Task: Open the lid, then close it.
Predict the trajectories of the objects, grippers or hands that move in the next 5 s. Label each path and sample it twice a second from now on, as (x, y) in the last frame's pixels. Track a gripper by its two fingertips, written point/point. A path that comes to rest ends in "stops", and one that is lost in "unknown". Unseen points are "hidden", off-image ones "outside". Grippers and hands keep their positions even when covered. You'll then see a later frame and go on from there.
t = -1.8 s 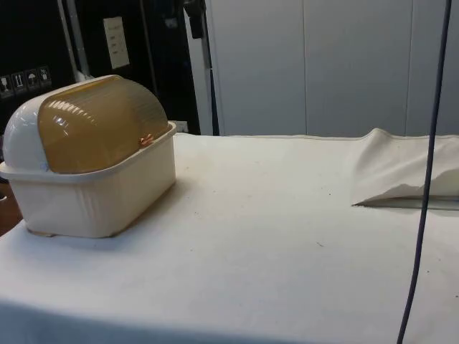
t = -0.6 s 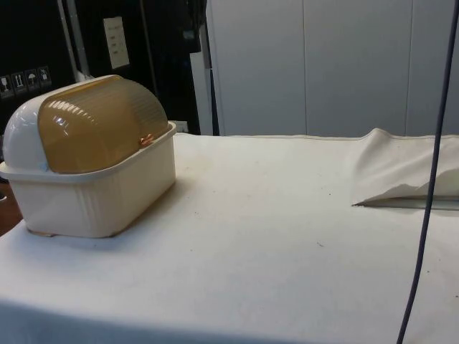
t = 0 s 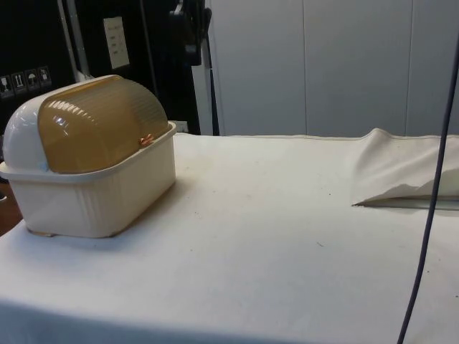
black robot gripper: (194, 64)/(192, 63) (193, 79)/(191, 77) (192, 103)/(190, 101) (187, 124)/(185, 122) (178, 140)/(176, 139) (172, 143)/(170, 142) (166, 143)/(164, 141) (164, 143)/(162, 141) (162, 143)/(160, 141) (160, 143)/(158, 142) (157, 144)/(155, 143)

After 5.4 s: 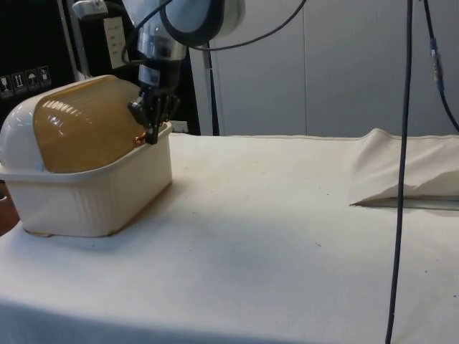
amber translucent lid: (97, 124) (90, 120) (83, 115) (75, 113) (68, 118) (67, 119) (67, 119) (67, 119) (67, 119) (72, 116) (78, 113)
black robot gripper: (151, 144)/(149, 143) (140, 127)/(138, 126) (129, 111)/(127, 109) (116, 95)/(114, 94) (102, 82)/(100, 80) (94, 69)/(92, 68) (84, 66)/(82, 64) (74, 68)/(72, 67) (77, 80)/(75, 79) (88, 85)/(86, 84) (100, 90)/(98, 89)

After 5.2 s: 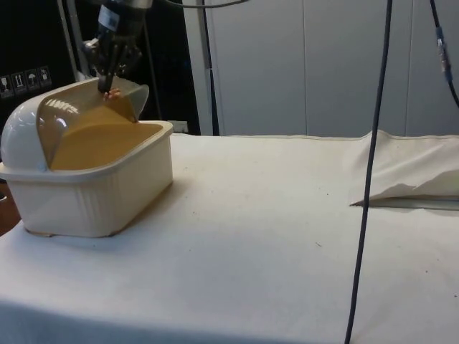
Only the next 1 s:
amber translucent lid: (80, 112) (91, 120) (98, 125)
black robot gripper: (105, 92)/(103, 91) (121, 114)/(119, 113) (131, 128)/(128, 126)

